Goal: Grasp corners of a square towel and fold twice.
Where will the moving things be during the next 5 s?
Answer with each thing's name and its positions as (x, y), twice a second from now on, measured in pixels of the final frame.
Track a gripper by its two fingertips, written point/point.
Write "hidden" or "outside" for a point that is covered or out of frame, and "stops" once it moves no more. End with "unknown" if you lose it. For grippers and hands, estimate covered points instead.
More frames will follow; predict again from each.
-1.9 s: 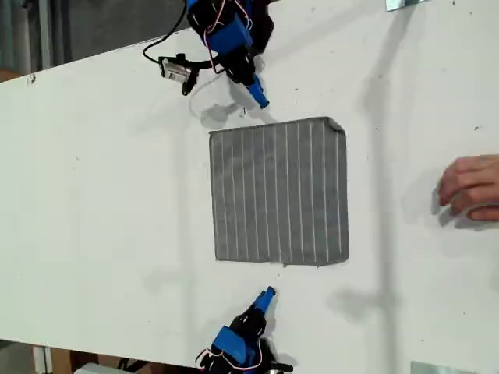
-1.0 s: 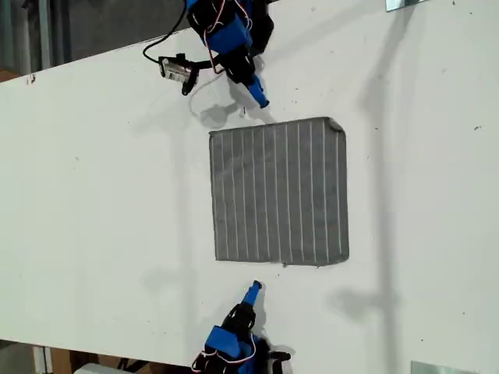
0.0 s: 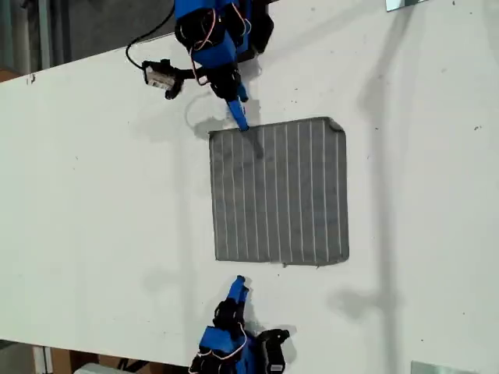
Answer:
robot's left gripper: (244, 279)/(246, 285) (231, 284)/(232, 292) (231, 284)/(232, 293) (234, 284)/(234, 294) (233, 283)/(234, 293) (234, 284)/(235, 293) (234, 284)/(235, 293) (234, 284)/(235, 293) (234, 284)/(235, 293) (248, 279)/(247, 289) (275, 270)/(271, 283)
robot's right gripper: (244, 100)/(246, 130) (287, 102)/(308, 135) (312, 103)/(334, 134) (307, 101)/(325, 128) (309, 110)/(311, 113) (298, 92)/(313, 119) (313, 105)/(325, 126) (319, 109)/(327, 126) (331, 121)/(332, 123) (321, 115)/(321, 116) (319, 114)/(320, 115)

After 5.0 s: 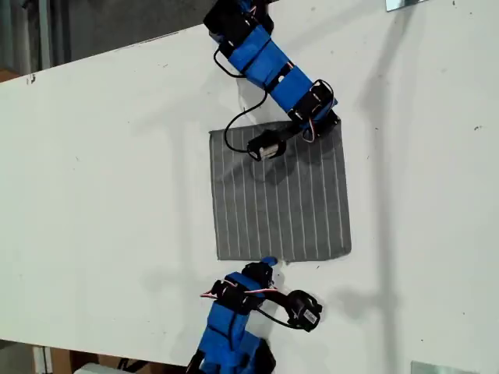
grey striped towel: (280, 191) (280, 191) (280, 191) (279, 192) (282, 191) (278, 192) (255, 196) (235, 198) (222, 198) (228, 195) (232, 192)
robot's left gripper: (275, 270)/(271, 283) (319, 271)/(311, 285) (341, 256)/(331, 269) (344, 251)/(338, 260) (345, 249)/(345, 249) (327, 246)/(327, 247) (267, 242)/(267, 242) (226, 257)/(226, 258) (204, 254)/(204, 254) (223, 249)/(223, 249) (239, 246)/(239, 246)
robot's right gripper: (319, 114)/(320, 115) (320, 115)/(320, 115) (320, 115)/(320, 116) (320, 115)/(320, 116) (322, 114)/(323, 114) (306, 111)/(306, 111) (248, 133)/(249, 134) (212, 137)/(212, 138) (198, 136)/(199, 137) (214, 128)/(214, 129) (233, 121)/(233, 122)

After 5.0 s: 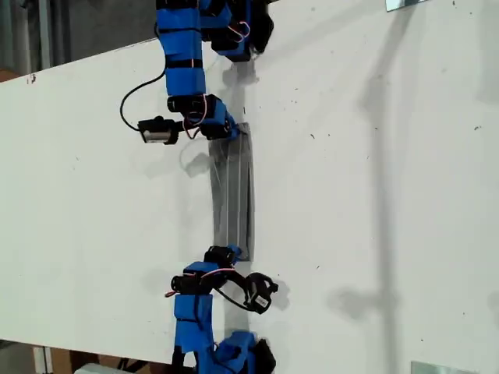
grey striped towel: (232, 192) (233, 192) (233, 192) (233, 187) (232, 165) (229, 147) (223, 141) (224, 153) (225, 169) (225, 173) (225, 173)
robot's left gripper: (239, 246)/(239, 246) (238, 251)/(235, 261) (224, 268)/(222, 280) (222, 276)/(222, 288) stops
robot's right gripper: (233, 121)/(233, 122) (232, 115)/(237, 140) (225, 117)/(230, 142) (230, 116)/(235, 135) (232, 91)/(232, 92) (221, 97)/(221, 98) (207, 83)/(207, 84) (207, 136)/(207, 137) (215, 171)/(215, 172) (212, 180)/(221, 201) (217, 138)/(219, 161)

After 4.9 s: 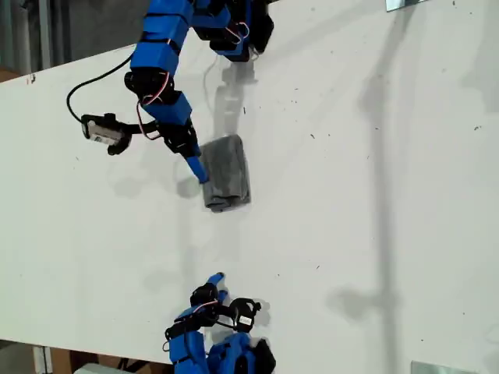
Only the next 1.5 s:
robot's left gripper: (222, 279)/(223, 291) (222, 281)/(223, 292) (231, 282)/(233, 290) (251, 283)/(249, 288)
robot's right gripper: (198, 155)/(202, 177) (248, 112)/(247, 133) (249, 101)/(244, 120) (240, 95)/(237, 108)

